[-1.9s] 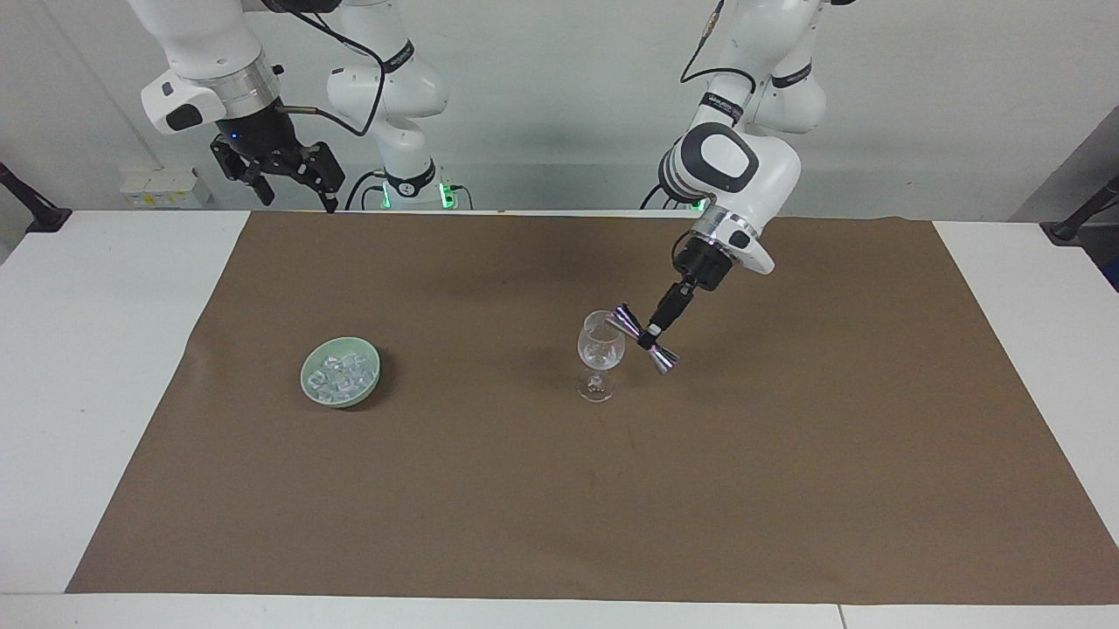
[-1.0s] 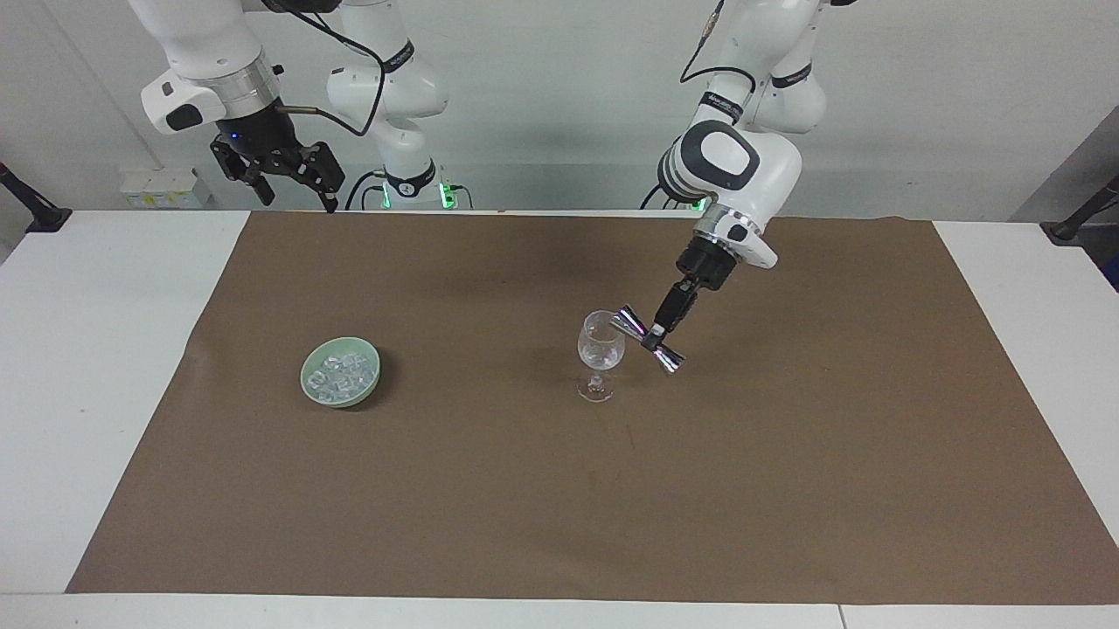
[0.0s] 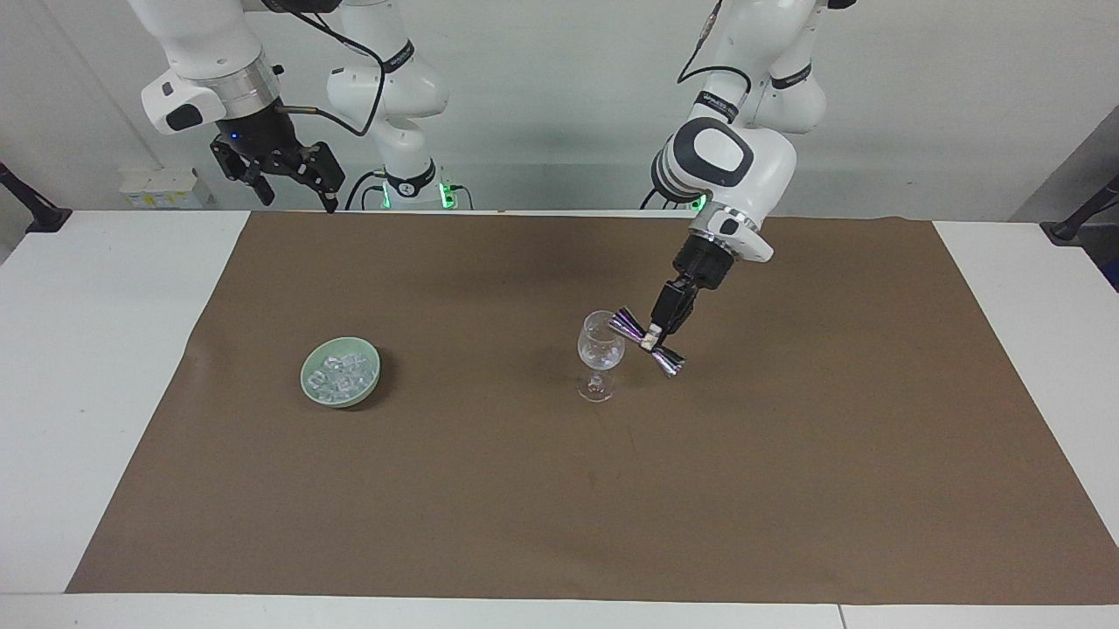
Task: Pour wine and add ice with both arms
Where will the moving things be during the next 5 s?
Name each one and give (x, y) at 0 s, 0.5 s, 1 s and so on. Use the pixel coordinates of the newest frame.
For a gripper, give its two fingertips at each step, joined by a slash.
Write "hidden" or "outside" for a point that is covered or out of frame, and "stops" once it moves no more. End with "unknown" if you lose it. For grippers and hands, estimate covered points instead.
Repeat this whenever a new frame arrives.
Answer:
metal jigger: (649, 342) (638, 337) (636, 337) (631, 330) (639, 326) (702, 315) (753, 307) (766, 303) (791, 291) (821, 284) (825, 298)
robot's left gripper: (642, 349)/(645, 351) (636, 345)/(640, 348) (635, 342)/(640, 347) (630, 338)/(635, 342) (650, 334)/(652, 337) (715, 330)/(712, 333) (761, 314)/(754, 316) (786, 303)/(777, 302) (816, 280)/(808, 276) (818, 294)/(812, 287) (824, 310)/(819, 302)

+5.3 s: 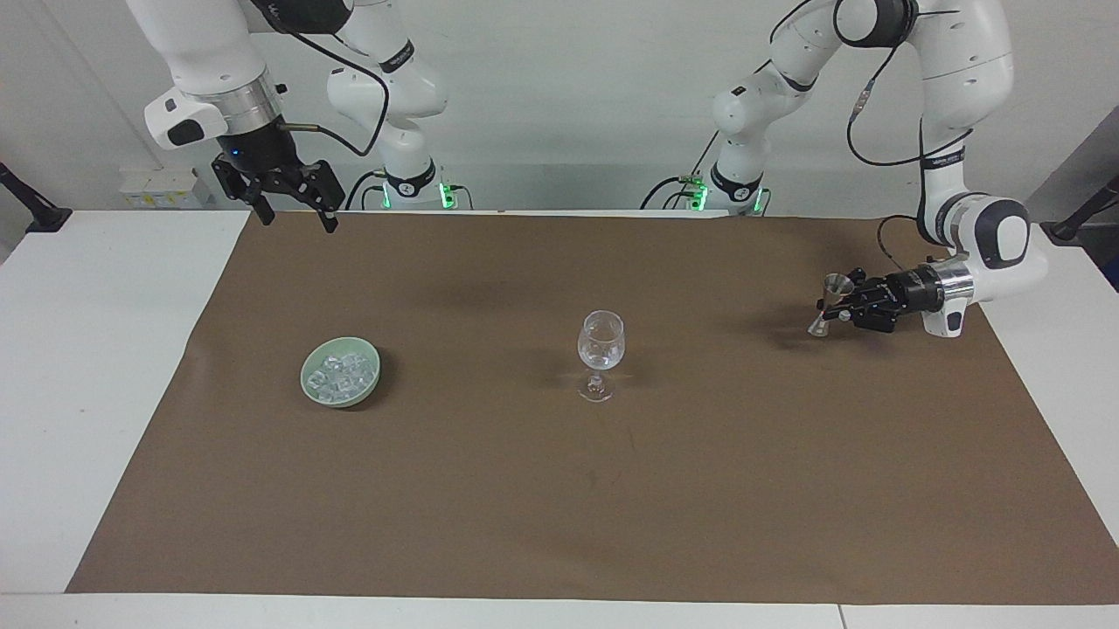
metal jigger: (829, 306) (830, 321) (829, 329) stops
clear ice cube: (346, 360) (346, 360) (346, 360) (346, 360) (346, 360) (346, 360) (346, 360) (342, 357) (330, 347) (319, 334) (336, 327)
robot's left gripper: (826, 319)/(821, 311) (828, 332)/(823, 323) (827, 340)/(823, 330) (825, 344)/(821, 334) (823, 345)/(819, 336) (824, 347)/(820, 338) (822, 349)/(819, 340) (823, 351)/(819, 341) (824, 351)/(820, 339) (833, 358)/(823, 331) (861, 359)/(851, 326)
robot's right gripper: (274, 229)/(332, 236) (293, 271)/(349, 277) (300, 312)/(352, 319) (302, 339)/(348, 348) (317, 348)/(361, 357) (333, 354)/(372, 361) (345, 360)/(359, 363) (337, 357)/(351, 360) (325, 343)/(340, 345) (315, 335)/(330, 337) (318, 326)/(334, 328)

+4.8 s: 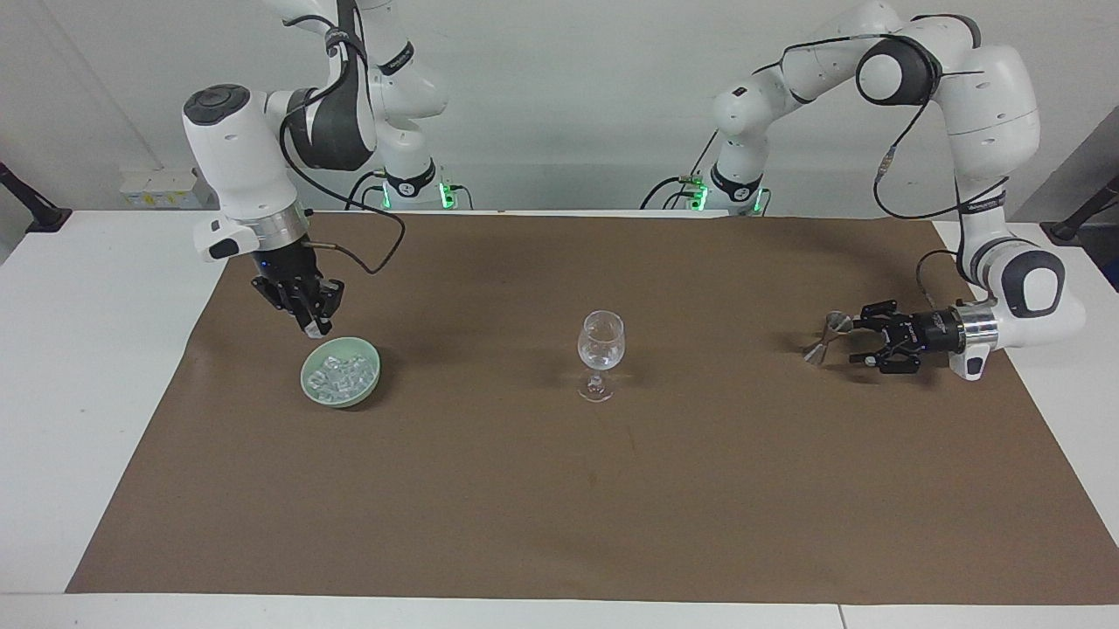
clear ice cube: (315, 328) (379, 325) (455, 322) (526, 309) (566, 307) (585, 321) (587, 321) (608, 325) (607, 313) stops
robot's left gripper: (850, 359)/(840, 329) (897, 356)/(887, 319) (940, 296)/(943, 263) (912, 236)/(938, 211) (880, 211)/(927, 200) (871, 197)/(930, 191) (881, 176)/(945, 174) (861, 187)/(926, 188) (850, 221)/(910, 222) (847, 234)/(906, 235) (864, 242)/(921, 241)
robot's right gripper: (310, 328)/(326, 331) (370, 324)/(386, 327) (445, 324)/(460, 325) (519, 309)/(533, 308) (562, 306)/(576, 305) (580, 321)/(593, 321) (581, 320)/(594, 320) (605, 323)/(619, 324) (603, 312)/(617, 314) (591, 309)/(606, 311) (591, 309)/(606, 311)

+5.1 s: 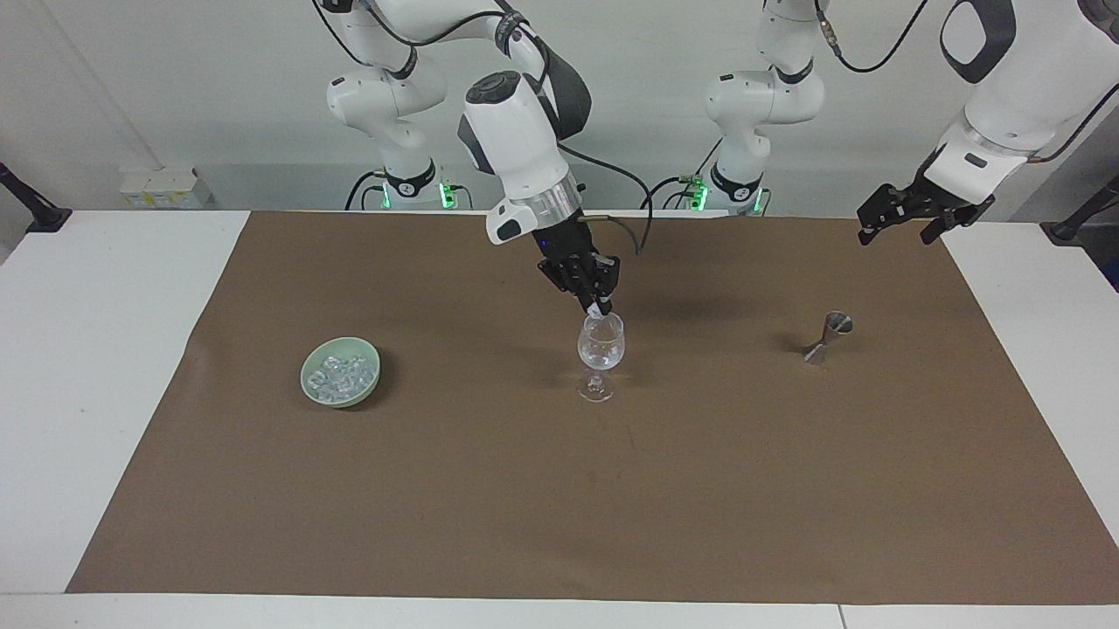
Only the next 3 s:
clear ice cube: (598, 311) (600, 351) stops
robot's right gripper: (589, 309)/(607, 311) (573, 301)/(619, 306) (563, 301)/(610, 306) (503, 255)/(554, 260) (440, 224)/(497, 230) (351, 207)/(411, 213) (297, 205)/(360, 208)

